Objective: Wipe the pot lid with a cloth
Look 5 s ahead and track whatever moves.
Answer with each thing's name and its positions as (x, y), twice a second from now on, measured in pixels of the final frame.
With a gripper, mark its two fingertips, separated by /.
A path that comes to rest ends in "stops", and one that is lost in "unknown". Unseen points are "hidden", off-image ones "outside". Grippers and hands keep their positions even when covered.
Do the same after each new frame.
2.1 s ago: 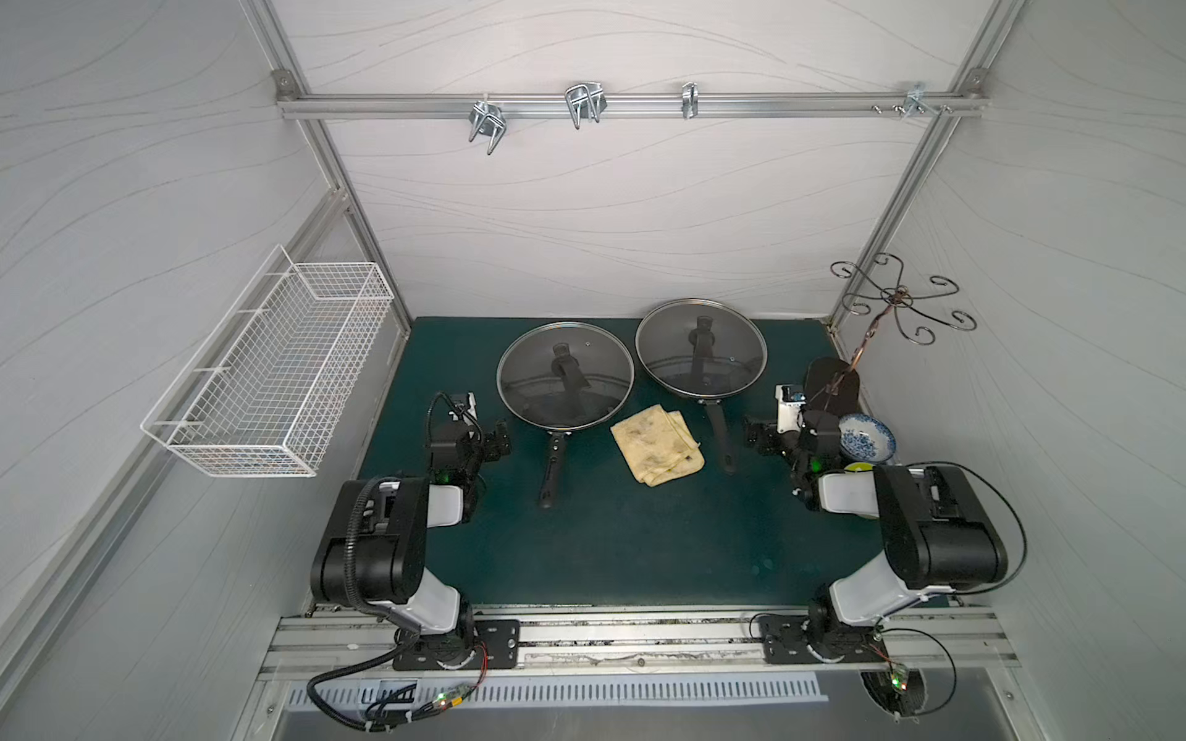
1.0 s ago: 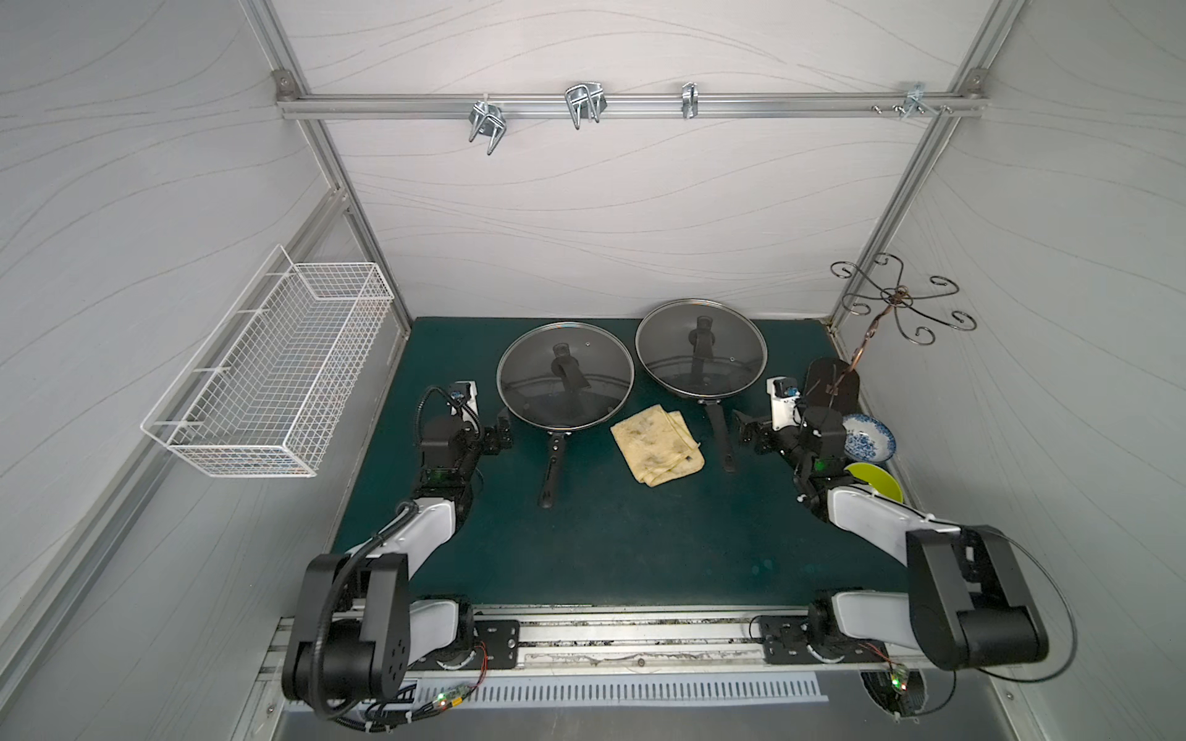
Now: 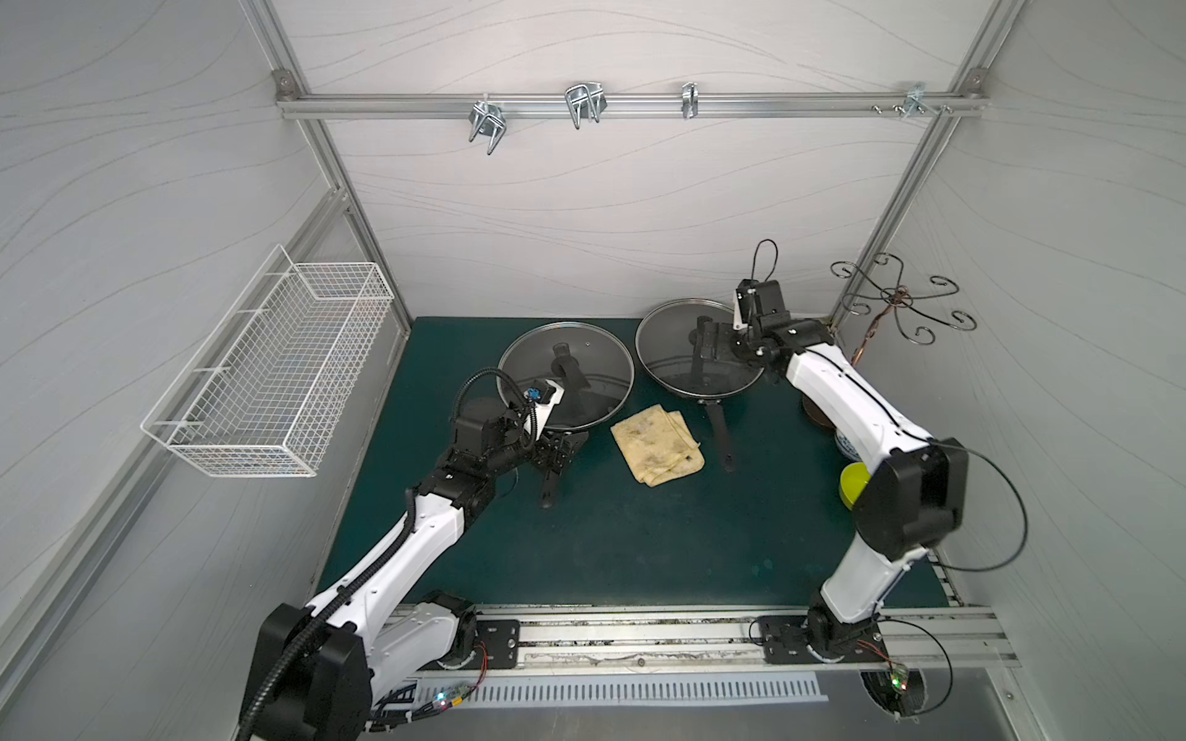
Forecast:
glass pot lid: (700, 348) (700, 348) (700, 348) (700, 348) (701, 354) (704, 363) (704, 363) (704, 363) (713, 360) (724, 355) (735, 351)
robot's left gripper: (552, 407)/(587, 436) (562, 396)/(595, 427) (566, 394)/(598, 423) (567, 396)/(599, 425) (567, 396)/(598, 426) (566, 395)/(597, 426) (565, 394)/(597, 426) (565, 395)/(596, 426) (568, 396)/(598, 427) (604, 407)/(631, 444) (632, 420)/(661, 456)
robot's right gripper: (703, 341)/(748, 346) (689, 323)/(722, 330) (699, 329)/(719, 332) (684, 336)/(710, 339) (697, 340)/(709, 340) (704, 356)/(717, 355) (699, 356)/(716, 354) (701, 358)/(715, 356) (701, 357)/(713, 355) (706, 352)/(719, 350) (734, 345)/(748, 345)

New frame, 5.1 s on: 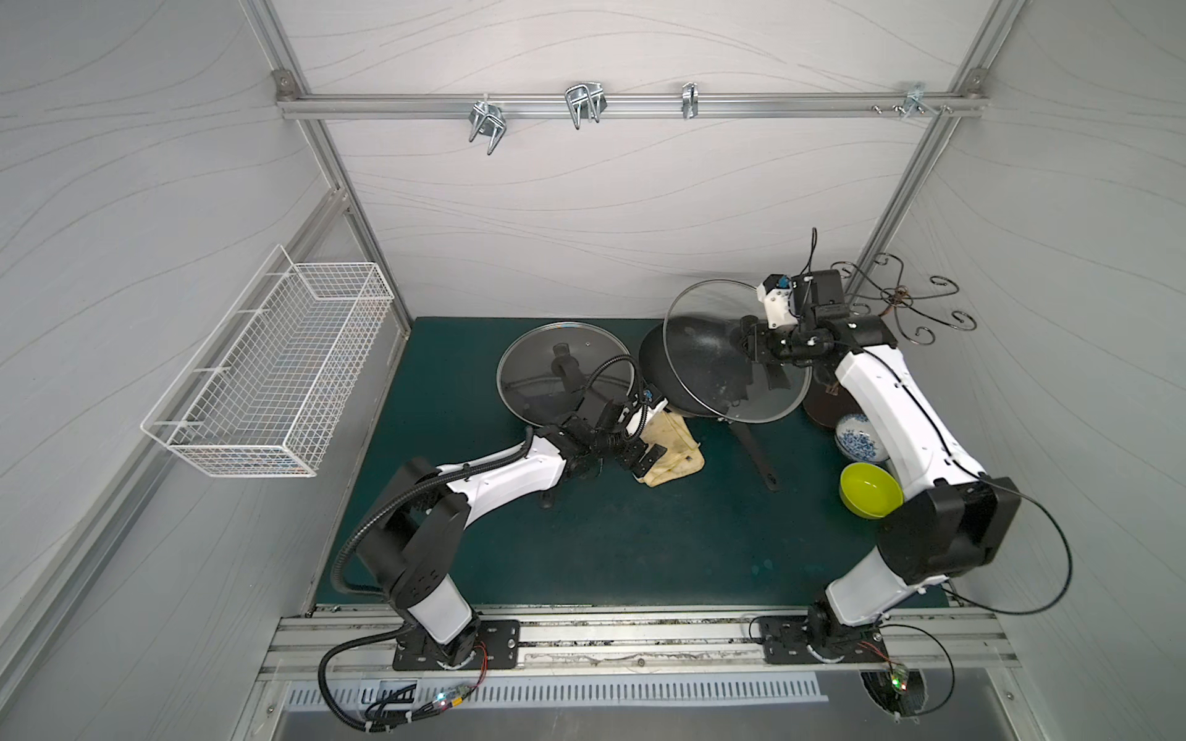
glass pot lid: (738, 350) (760, 357) (774, 359) (776, 358) (776, 358) (776, 358) (773, 359) stops
yellow cloth: (658, 445) (658, 445) (660, 446) (662, 448) (669, 464) (662, 486) (650, 497) (650, 497) (652, 497) (655, 489) (659, 479)
robot's left gripper: (636, 418)/(665, 453) (646, 418)/(678, 447) (638, 441)/(670, 465) (649, 449)/(650, 449) (646, 459)/(661, 472) (634, 492)/(648, 507) (629, 481)/(655, 508) (633, 476)/(658, 505) (633, 483)/(660, 516) (638, 486)/(653, 504) (643, 490)/(644, 491)
robot's right gripper: (740, 345)/(754, 345) (763, 351)/(777, 352) (777, 352)/(792, 355) stops

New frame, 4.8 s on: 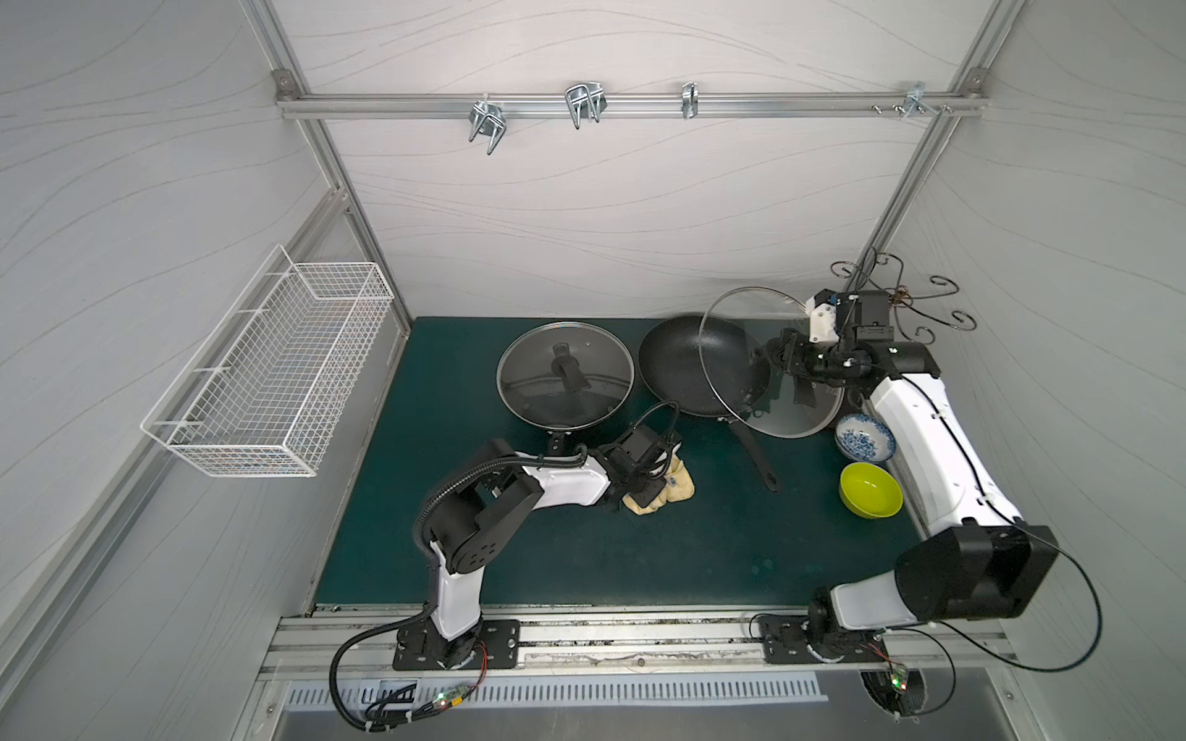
glass pot lid: (771, 361) (754, 343) (726, 313) (691, 309) (683, 311) (678, 309) (674, 306) (672, 300) (668, 302) (654, 307) (651, 296)
yellow cloth: (658, 484) (660, 469) (658, 389) (678, 345) (672, 334) (659, 331) (647, 329) (664, 345) (665, 336) (640, 270) (621, 291)
robot's left gripper: (649, 483)/(650, 485) (650, 470)/(651, 471) (647, 391)/(648, 392) (671, 347)/(672, 348) (670, 308)/(671, 309) (643, 255)/(644, 255) (633, 310)/(634, 311) (665, 357)/(666, 358) (668, 337)/(669, 338) (636, 268)/(637, 268) (620, 295)/(621, 295)
robot's right gripper: (776, 355)/(790, 359) (767, 338)/(776, 345) (746, 313)/(748, 323) (710, 309)/(708, 319) (700, 303)/(695, 313) (685, 311)/(681, 321) (687, 306)/(682, 316) (687, 298)/(683, 309) (682, 301)/(679, 313) (667, 307)/(664, 319) (666, 294)/(662, 305)

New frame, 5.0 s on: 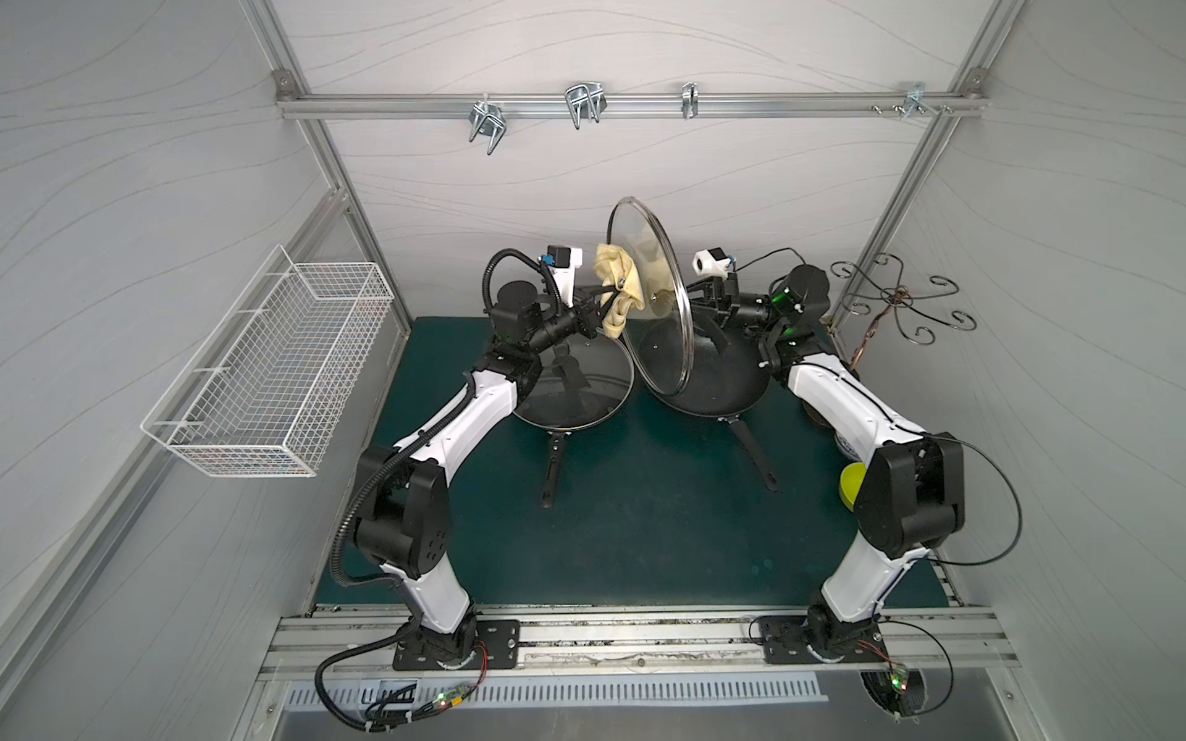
glass pot lid: (650, 296) (652, 289) (652, 302) (647, 308) (650, 295) (665, 282) (671, 287) (675, 300) (684, 309) (681, 322) (669, 327)
yellow cloth: (619, 287) (650, 348) (660, 330) (632, 267) (606, 263) (649, 326) (675, 325) (654, 308) (597, 295) (628, 325) (630, 355)
robot's left gripper: (619, 289)/(620, 289) (655, 352)/(656, 353) (662, 332)/(663, 333) (631, 266)/(632, 266) (605, 267)/(606, 267) (653, 328)/(654, 328) (687, 337)/(688, 337) (651, 315)/(652, 315) (590, 297)/(591, 298) (616, 319)/(618, 321) (613, 356)/(615, 358)
robot's right gripper: (665, 296)/(661, 308) (669, 290)/(665, 302) (667, 301)/(664, 313) (660, 306)/(657, 317) (664, 295)/(660, 306) (682, 283)/(677, 294) (689, 285)/(684, 296) (689, 296)/(686, 308) (701, 307)/(704, 317) (691, 316)/(703, 318) (664, 331)/(677, 324)

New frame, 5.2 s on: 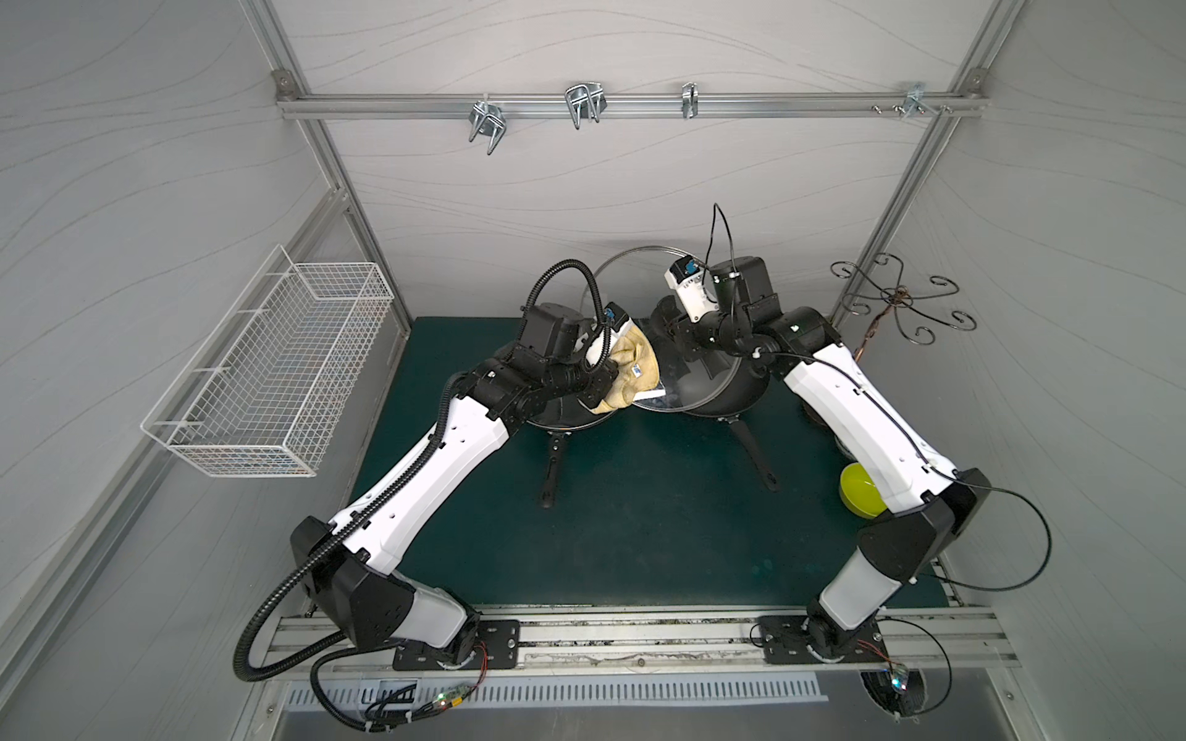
glass pot lid: (663, 328) (655, 363) (644, 380) (633, 391) (642, 378) (675, 341) (680, 333) (677, 333) (662, 361) (632, 391) (600, 421)
yellow cloth: (628, 367) (605, 352) (620, 350) (650, 352) (629, 332) (626, 350) (636, 363) (645, 373) (608, 358) (614, 357) (628, 359)
robot's left gripper: (611, 363)/(612, 365) (591, 350)/(592, 351) (607, 330)/(608, 331) (644, 350)/(645, 352) (619, 324)/(621, 325) (609, 343)/(611, 344) (648, 378)/(650, 379) (639, 371)/(640, 372) (593, 355)/(594, 356) (597, 329)/(598, 330) (624, 358)/(625, 359)
robot's right gripper: (665, 330)/(678, 323) (657, 367)/(667, 356) (652, 390)/(656, 374) (642, 398)/(644, 382) (653, 385)/(658, 369) (682, 346)/(694, 335) (677, 336)/(691, 328) (677, 336)/(690, 328) (668, 368)/(679, 356) (639, 397)/(643, 380) (613, 418)/(614, 401)

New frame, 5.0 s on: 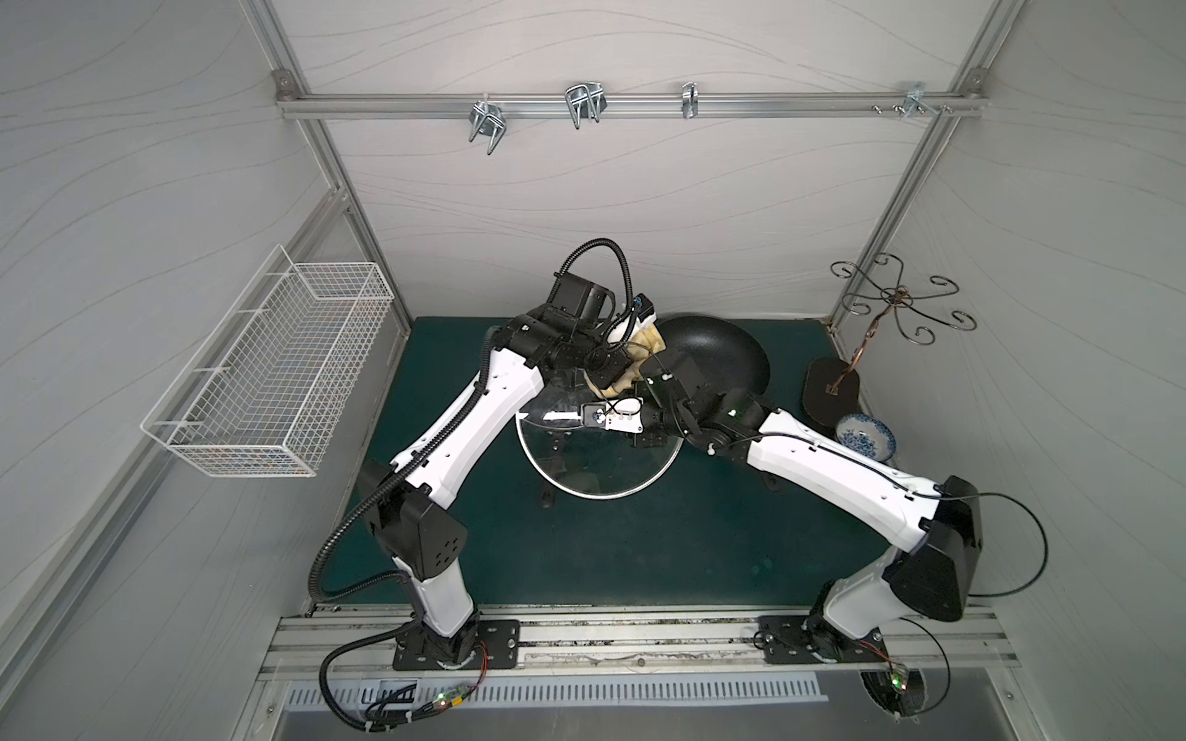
glass pot lid: (600, 421) (620, 391) (649, 354) (656, 338) (657, 337) (685, 333) (704, 333) (715, 336) (720, 341) (706, 349) (697, 354)
yellow cloth: (628, 359) (603, 341) (596, 346) (625, 372) (645, 387) (643, 416) (642, 451) (644, 479) stops
robot's left gripper: (624, 358)/(625, 359) (600, 332)/(601, 333) (584, 339)/(585, 340) (612, 369)/(614, 371) (631, 378)/(633, 379) (632, 407)/(633, 408) (634, 452)/(635, 453) (643, 468)/(649, 480) (644, 434)/(667, 473) (620, 416)/(651, 451) (576, 396)/(613, 420)
robot's right gripper: (613, 418)/(614, 401) (627, 399)/(630, 383) (658, 359)/(669, 347) (654, 340)/(668, 332) (661, 336)/(675, 331) (693, 329)/(707, 325) (712, 329)/(727, 326) (718, 335)/(733, 333) (723, 337)/(737, 335) (699, 345)/(712, 344) (695, 351)/(708, 349)

